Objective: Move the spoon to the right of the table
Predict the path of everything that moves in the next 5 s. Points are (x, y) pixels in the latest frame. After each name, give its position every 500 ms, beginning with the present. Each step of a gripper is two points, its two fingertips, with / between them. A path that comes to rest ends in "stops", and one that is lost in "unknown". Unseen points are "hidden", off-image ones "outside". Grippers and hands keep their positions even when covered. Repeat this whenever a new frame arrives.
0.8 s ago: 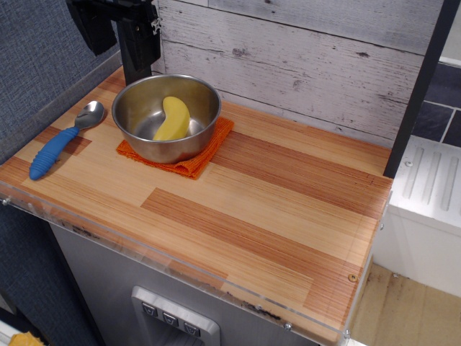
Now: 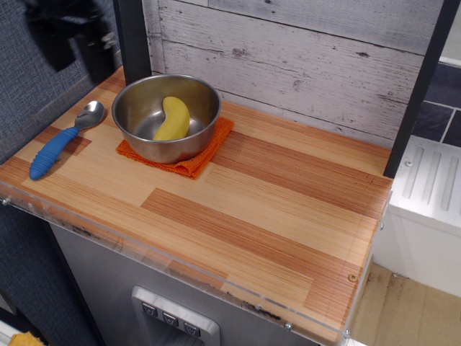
blue-handled spoon: (64, 140) (64, 140) (64, 140) (75, 134) (108, 98) (142, 62) (202, 94) (269, 144) (336, 193) (325, 193) (322, 195)
black robot gripper: (62, 68)/(102, 81) (9, 109)/(49, 127) (20, 148)/(59, 165) (46, 147)/(76, 163) (79, 111)/(108, 125) (111, 74)/(140, 87) (173, 108)/(202, 120) (242, 159)/(272, 171) (311, 210)/(341, 221) (292, 173)/(329, 187) (278, 113)/(326, 133)

